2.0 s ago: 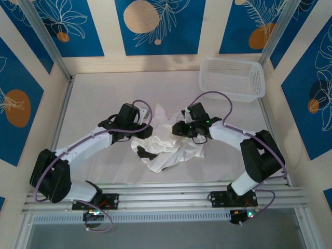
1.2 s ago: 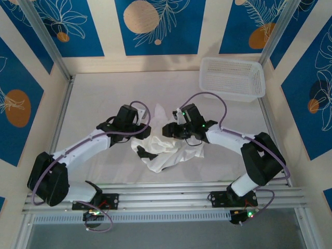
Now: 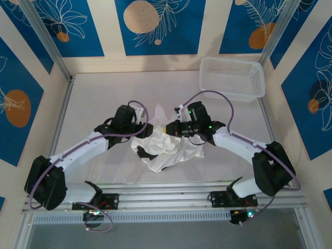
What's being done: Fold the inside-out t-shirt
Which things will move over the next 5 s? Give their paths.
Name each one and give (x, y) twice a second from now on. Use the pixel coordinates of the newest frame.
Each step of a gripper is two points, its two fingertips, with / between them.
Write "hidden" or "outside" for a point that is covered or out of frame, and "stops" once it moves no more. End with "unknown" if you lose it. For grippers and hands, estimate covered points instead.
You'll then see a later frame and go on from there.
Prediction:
white t-shirt: (169, 139) (169, 139) (169, 139) (169, 139) (169, 139) (170, 137) (170, 136) (166, 129) (147, 117) (161, 137) (166, 146)
robot's left gripper: (143, 126)/(152, 128) (146, 127)/(154, 129) (147, 127)/(155, 129) (146, 129)/(154, 131) (141, 130)/(150, 132) (137, 129)/(146, 131) (161, 152)/(172, 159) (152, 140)/(152, 140) (121, 89)/(121, 89) (132, 113)/(140, 114) (135, 126)/(143, 127)
robot's right gripper: (164, 131)/(164, 131) (169, 145)/(169, 145) (175, 145)/(178, 145) (164, 149)/(169, 146) (165, 155)/(174, 149) (168, 146)/(168, 146) (187, 110)/(187, 110) (193, 108)/(193, 108) (217, 97)/(217, 97) (219, 127)/(219, 127) (214, 127)/(214, 127)

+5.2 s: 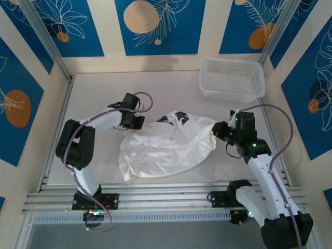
white t-shirt: (165, 146) (166, 110) (167, 120) (168, 130) (168, 132) (168, 132) (167, 132) (166, 132) (166, 132) (165, 121) (163, 78)
robot's left gripper: (139, 126)/(139, 126) (109, 77)/(109, 77) (106, 96)/(106, 96) (120, 99)/(120, 99) (125, 101)/(130, 100) (122, 131)/(130, 132) (116, 131)/(117, 131) (118, 128)/(118, 128) (113, 133)/(117, 132) (115, 132)/(115, 132) (57, 46)/(57, 46)
robot's right gripper: (214, 127)/(214, 127) (231, 97)/(231, 97) (233, 101)/(233, 101) (220, 108)/(220, 108) (219, 117)/(219, 117) (214, 116)/(214, 116) (214, 116)/(214, 116) (214, 116)/(214, 116) (214, 116)/(214, 116) (215, 115)/(215, 115) (264, 43)/(264, 43)

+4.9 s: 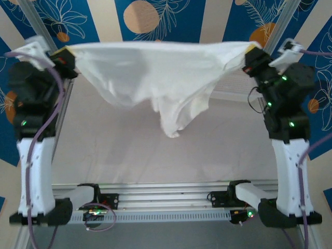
white t-shirt: (162, 77) (169, 82) (171, 100) (168, 120) (169, 139) (168, 138) (163, 135) (158, 132) (156, 130) (154, 127) (154, 126)
robot's left gripper: (69, 49)/(69, 49) (39, 56)/(39, 56) (16, 66)/(16, 66) (82, 68)/(83, 67) (82, 77)/(93, 69) (126, 128)/(126, 128) (116, 127)/(116, 127) (110, 106)/(110, 106) (101, 103)/(107, 98) (94, 145)/(103, 140) (91, 158)/(101, 151)
robot's right gripper: (251, 47)/(251, 47) (279, 28)/(279, 28) (306, 29)/(306, 29) (206, 36)/(209, 38) (201, 40)/(212, 45) (209, 90)/(212, 91) (198, 125)/(198, 125) (182, 124)/(182, 124) (189, 110)/(192, 112) (202, 146)/(209, 150) (206, 141)/(206, 141)

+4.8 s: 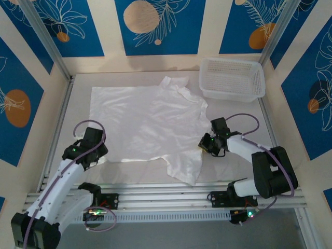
white t-shirt: (153, 126) (157, 126) (157, 126) (159, 127) (160, 124) (161, 119) (162, 117) (161, 117) (161, 116) (160, 115) (159, 114)
robot's left gripper: (91, 154)/(100, 148) (95, 171)/(103, 163) (99, 173)/(104, 168) (96, 170)/(96, 170) (94, 162)/(94, 162) (95, 137)/(95, 137) (97, 133)/(97, 133) (96, 135)/(104, 129) (111, 121)/(122, 118) (113, 125)/(124, 122) (117, 134)/(117, 134)
robot's right gripper: (201, 146)/(202, 146) (211, 136)/(211, 136) (211, 137)/(211, 137) (215, 141)/(215, 141) (218, 145)/(218, 145) (217, 124)/(217, 124) (216, 121)/(217, 122) (214, 121)/(220, 126) (203, 149)/(204, 150) (191, 91)/(195, 95) (212, 125)/(212, 125)

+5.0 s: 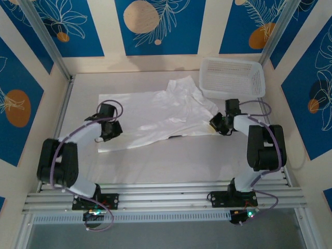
white t-shirt: (159, 114) (158, 127) (157, 136) (157, 136) (157, 136) (157, 136) (157, 136) (157, 137) (158, 139) (160, 143) (160, 147)
robot's left gripper: (117, 134)/(117, 134) (113, 140)/(113, 140) (102, 161)/(102, 161) (100, 123)/(106, 119) (99, 127)/(106, 124) (96, 106)/(103, 102) (98, 111)/(103, 108) (99, 109)/(99, 109) (94, 110)/(94, 110) (92, 131)/(92, 131) (87, 142)/(89, 140)
robot's right gripper: (211, 125)/(211, 125) (215, 133)/(215, 133) (214, 158)/(216, 159) (197, 109)/(205, 111) (203, 110)/(203, 110) (203, 107)/(204, 107) (202, 108)/(202, 108) (205, 107)/(205, 107) (208, 106)/(208, 106) (216, 118)/(216, 118) (217, 135)/(219, 137)

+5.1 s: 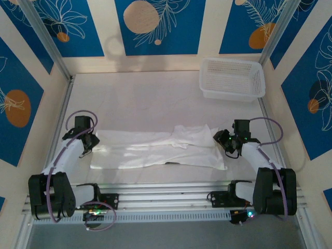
white t-shirt: (159, 148) (159, 148) (160, 148) (159, 149) (159, 149) (159, 149) (159, 149) (158, 146) (156, 137) (153, 124) (153, 124)
robot's left gripper: (85, 147)/(92, 142) (104, 127)/(114, 123) (109, 127)/(121, 124) (108, 129)/(119, 126) (122, 126)/(133, 125) (123, 128)/(134, 127) (124, 128)/(135, 127) (142, 140)/(142, 140) (146, 117)/(146, 117) (158, 96)/(158, 96) (128, 84)/(128, 84)
robot's right gripper: (216, 137)/(220, 141) (207, 119)/(214, 123) (203, 120)/(203, 120) (212, 142)/(219, 145) (184, 131)/(193, 134) (180, 137)/(180, 137) (177, 141)/(181, 141) (194, 143)/(194, 143) (189, 143)/(189, 143) (147, 162)/(147, 162) (175, 144)/(175, 144)

